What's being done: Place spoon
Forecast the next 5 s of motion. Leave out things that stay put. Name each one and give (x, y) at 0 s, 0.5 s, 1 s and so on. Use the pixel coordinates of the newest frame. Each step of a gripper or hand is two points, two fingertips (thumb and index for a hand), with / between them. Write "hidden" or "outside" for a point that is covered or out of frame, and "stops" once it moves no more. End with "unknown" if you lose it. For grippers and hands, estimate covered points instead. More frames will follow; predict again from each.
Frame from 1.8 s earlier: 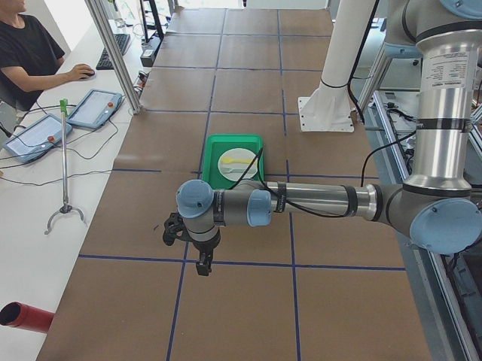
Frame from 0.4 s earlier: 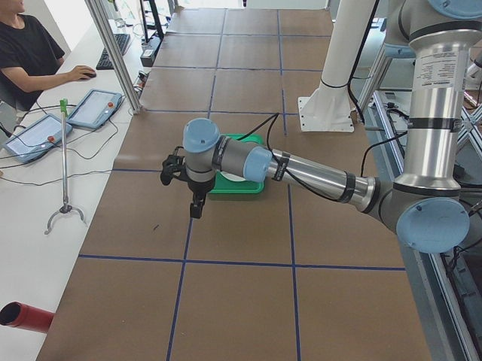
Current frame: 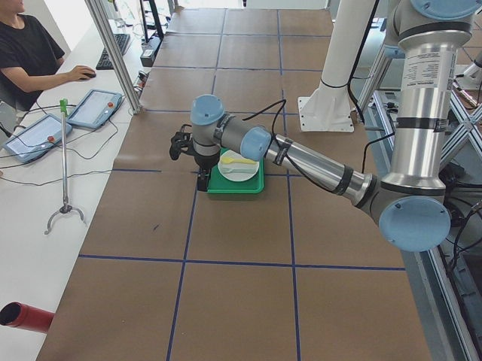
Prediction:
yellow plastic spoon: (237, 160) (237, 160) (237, 160) (237, 160) (237, 160) (237, 160) (237, 160) (238, 159) (238, 158) (236, 147) (234, 136)
human hand: (88, 71)/(96, 73) (88, 71)/(96, 73) (88, 71)/(96, 73) (88, 70)/(96, 72) (88, 69)/(96, 70) (88, 69)/(97, 70) (89, 71)/(97, 72) (89, 71)/(97, 72) (89, 70)/(97, 72) (99, 59)/(108, 59) (108, 47)/(119, 46)
robot's left gripper: (210, 168)/(215, 149) (224, 151)/(226, 135) (230, 160)/(231, 144) (235, 164)/(236, 151) (237, 166)/(238, 154) (239, 167)/(240, 156) (240, 167)/(240, 156) (240, 164)/(241, 158) (240, 161)/(241, 158) (240, 151)/(240, 149) (236, 139)/(236, 136)

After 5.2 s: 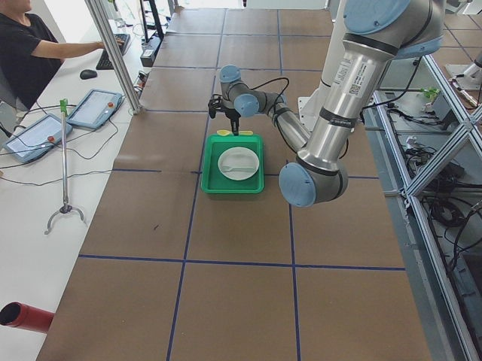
yellow plastic spoon: (233, 132) (236, 138) (238, 143) stops
human hand: (111, 43)/(123, 42) (111, 43)/(123, 43) (109, 45)/(120, 45) (100, 56)/(110, 57) (90, 66)/(99, 68) (87, 67)/(96, 68) (90, 60)/(100, 60) (91, 59)/(101, 58) (89, 62)/(99, 61) (88, 65)/(97, 65) (88, 69)/(97, 71)
robot's left gripper: (237, 136)/(237, 134) (240, 140)/(240, 138) (241, 146)/(241, 143) (242, 146)/(242, 144) (241, 150)/(241, 140) (240, 149)/(241, 135) (233, 136)/(233, 121) (208, 127)/(210, 111) (181, 148)/(190, 132) (177, 219)/(190, 197) (198, 271)/(209, 244)

